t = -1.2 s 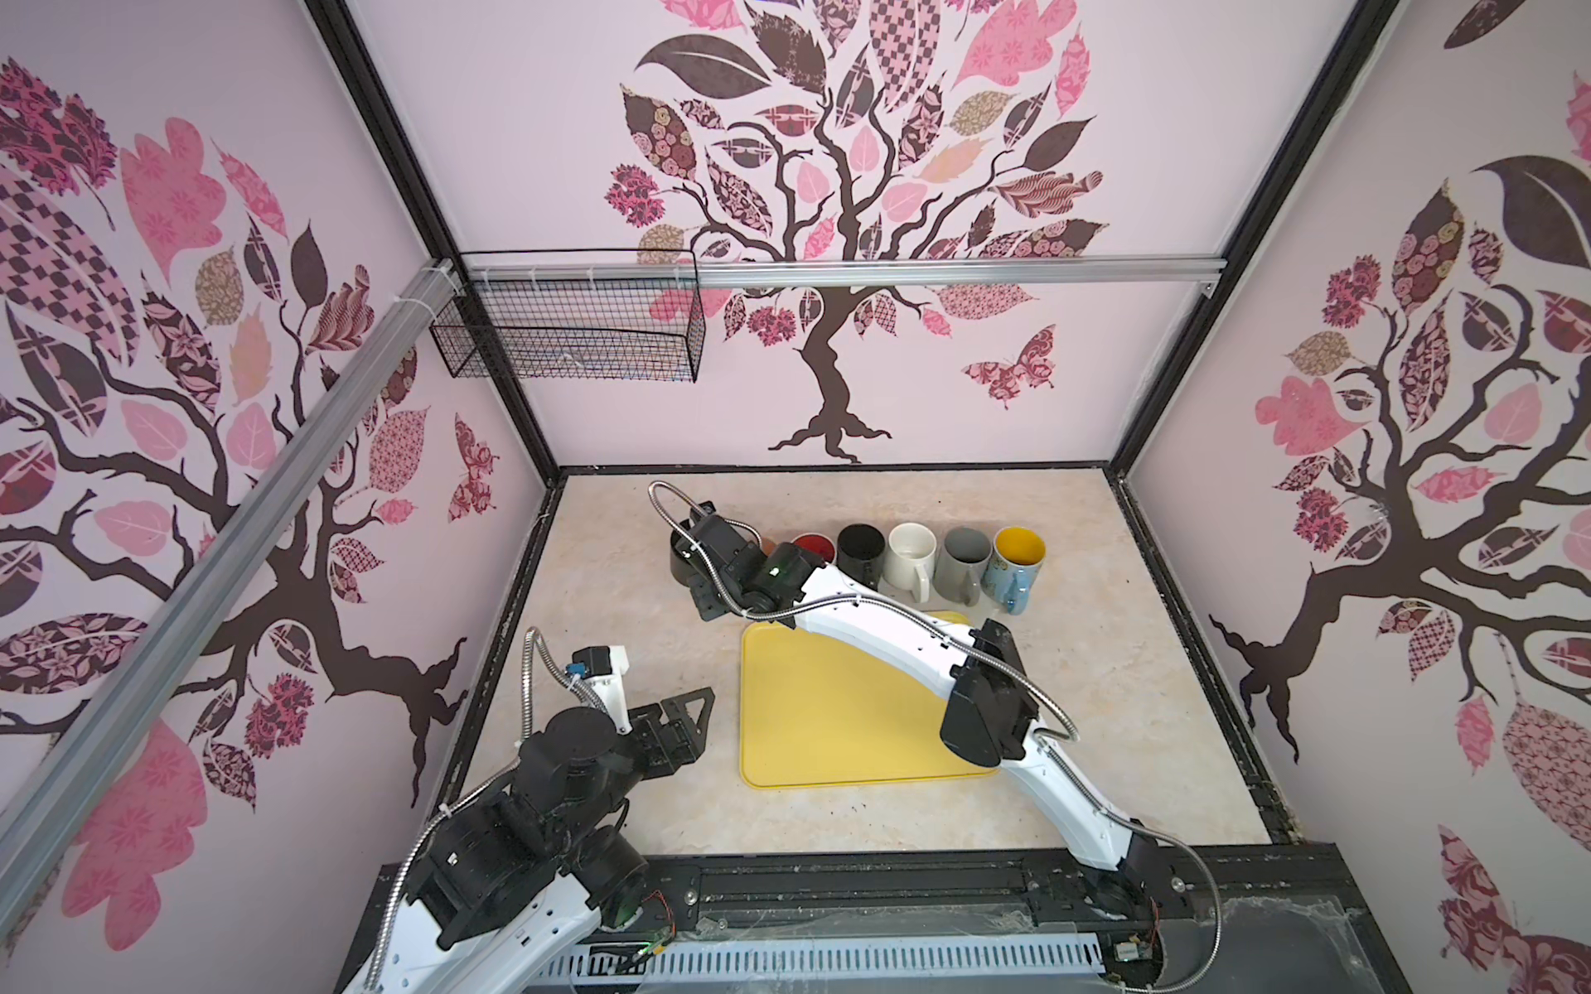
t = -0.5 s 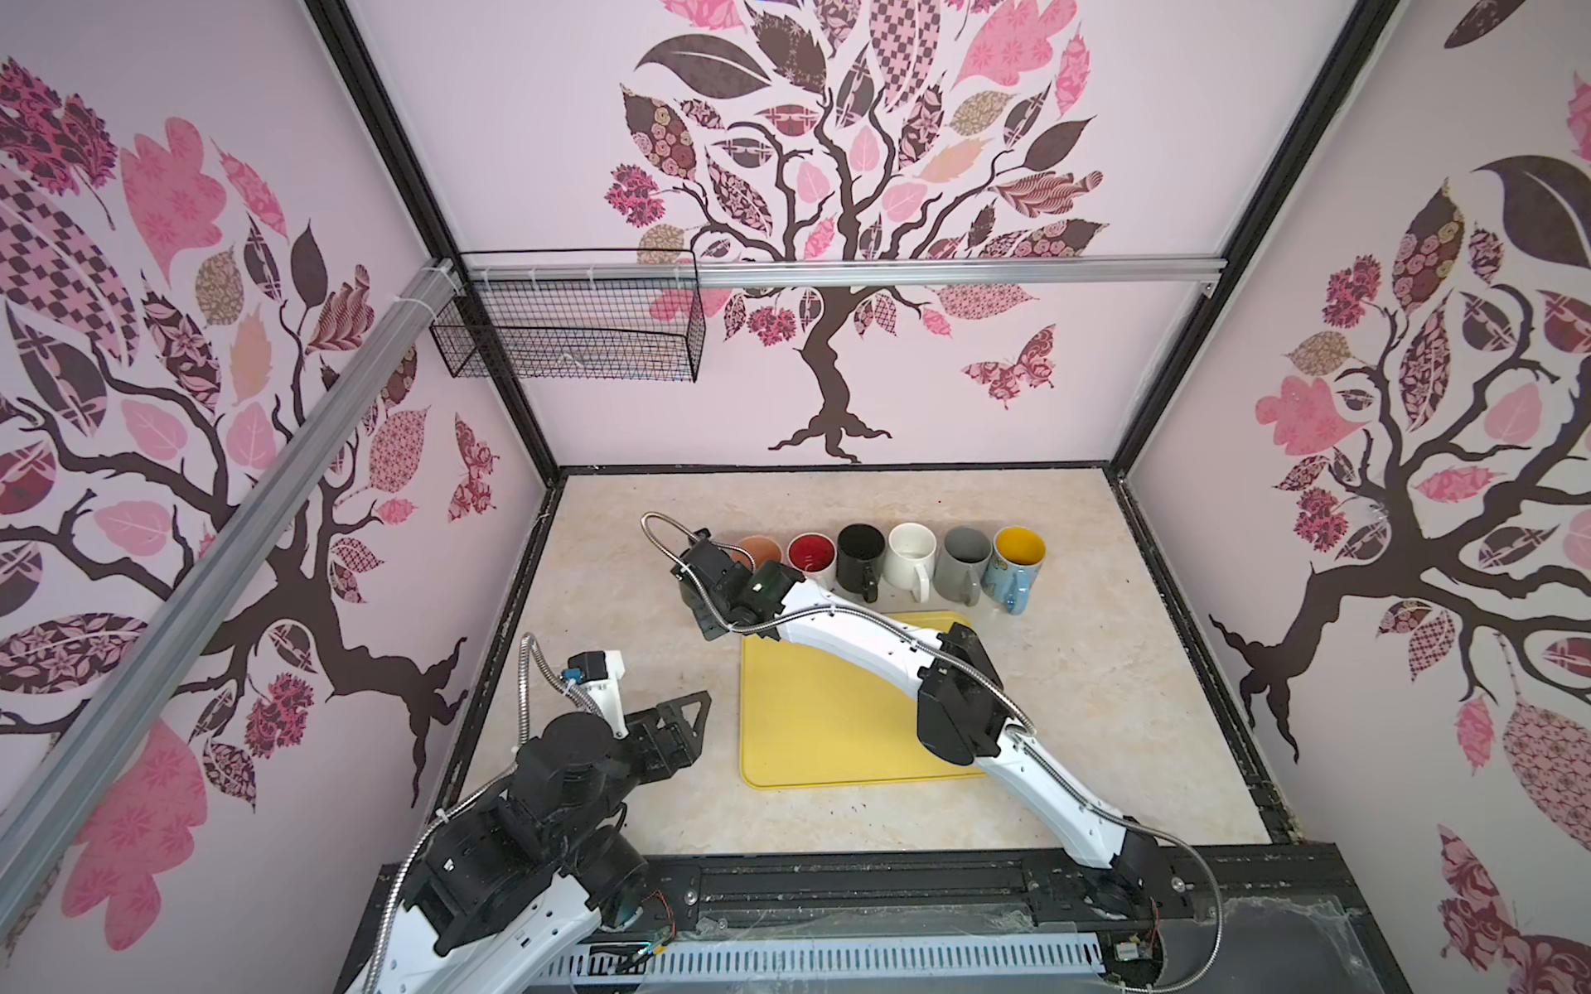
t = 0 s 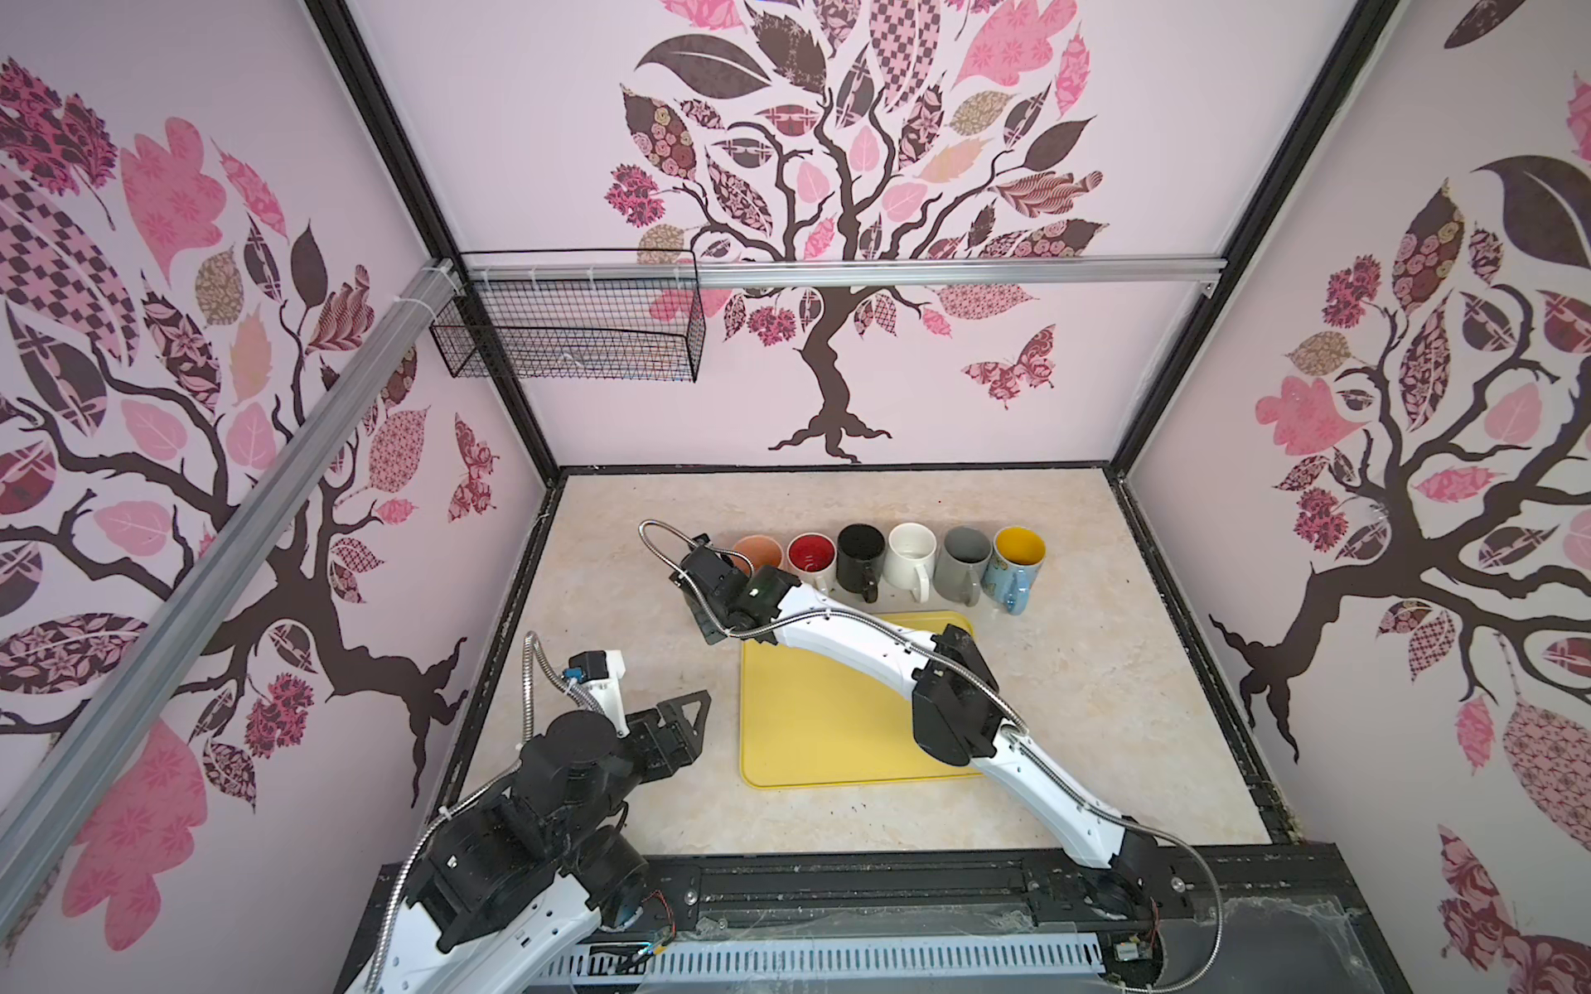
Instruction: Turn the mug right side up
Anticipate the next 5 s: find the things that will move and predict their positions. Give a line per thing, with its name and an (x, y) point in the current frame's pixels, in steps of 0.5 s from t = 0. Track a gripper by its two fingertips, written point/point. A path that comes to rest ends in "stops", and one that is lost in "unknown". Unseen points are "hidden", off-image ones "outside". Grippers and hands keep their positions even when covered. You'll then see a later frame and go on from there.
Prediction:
left gripper: (708, 693)/(699, 741) (708, 693)/(699, 741) (706, 693)/(699, 741) (705, 688)/(701, 733) (701, 673)/(707, 712) (694, 655)/(713, 648) (589, 623)/(660, 602) (570, 631)/(647, 601) (575, 615)/(655, 591) stops
right gripper: (704, 616)/(716, 594) (704, 616)/(716, 594) (702, 615)/(716, 592) (725, 624)/(736, 595) (803, 655)/(797, 614) (872, 684)/(856, 635) (912, 702)/(897, 648) (908, 680)/(895, 623) (982, 612)/(1025, 593) (1021, 606)/(1101, 617) (1029, 591)/(1109, 609)

